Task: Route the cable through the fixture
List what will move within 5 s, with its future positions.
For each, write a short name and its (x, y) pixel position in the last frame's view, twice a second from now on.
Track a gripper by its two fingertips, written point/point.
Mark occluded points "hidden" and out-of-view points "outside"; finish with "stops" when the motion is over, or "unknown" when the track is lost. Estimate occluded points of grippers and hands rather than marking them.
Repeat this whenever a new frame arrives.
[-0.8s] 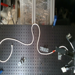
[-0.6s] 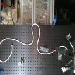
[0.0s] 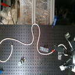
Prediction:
robot's right gripper: (68, 31)/(68, 30) (64, 33)/(64, 32) (63, 34)/(63, 33) (61, 34)/(61, 33) (59, 34)/(58, 33) (57, 34)/(56, 34) (56, 34)/(56, 34) (55, 35)/(55, 34) (57, 35)/(57, 34) (56, 35)/(56, 34) (56, 35)/(56, 35)

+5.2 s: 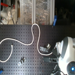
robot's right gripper: (56, 35)/(56, 35) (56, 36)/(56, 35) (56, 37)/(56, 36) (56, 36)/(56, 36) (55, 35)/(55, 35) (55, 35)/(55, 34) (54, 34)/(54, 33) (53, 33)/(53, 32) (51, 33)/(51, 32) (51, 32)/(52, 32) (51, 32)/(51, 31)

